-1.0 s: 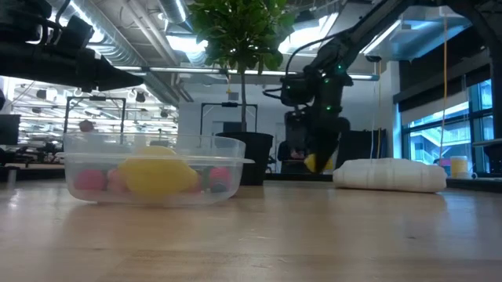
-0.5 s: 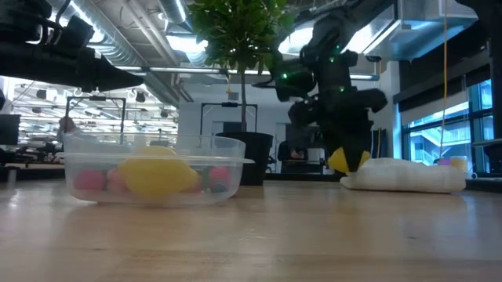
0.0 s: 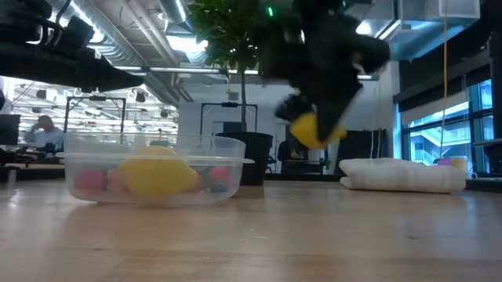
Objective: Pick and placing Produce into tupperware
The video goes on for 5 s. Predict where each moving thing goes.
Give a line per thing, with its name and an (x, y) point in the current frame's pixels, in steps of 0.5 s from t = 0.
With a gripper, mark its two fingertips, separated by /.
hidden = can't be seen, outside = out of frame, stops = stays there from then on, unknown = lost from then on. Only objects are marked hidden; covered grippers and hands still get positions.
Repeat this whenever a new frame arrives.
yellow lemon: (316, 130) (215, 69) (192, 143) (196, 156) (200, 167) stops
red strawberry: (198, 181) (198, 181) (208, 182) (208, 184) stops
robot's right gripper: (323, 144)/(305, 156) (204, 65)/(192, 74) (179, 101)/(170, 108) (169, 121)/(164, 123) (230, 40)/(223, 49) (315, 49)/(310, 55) (364, 65)/(360, 71) (381, 85)/(377, 90) (385, 83)/(383, 87) stops

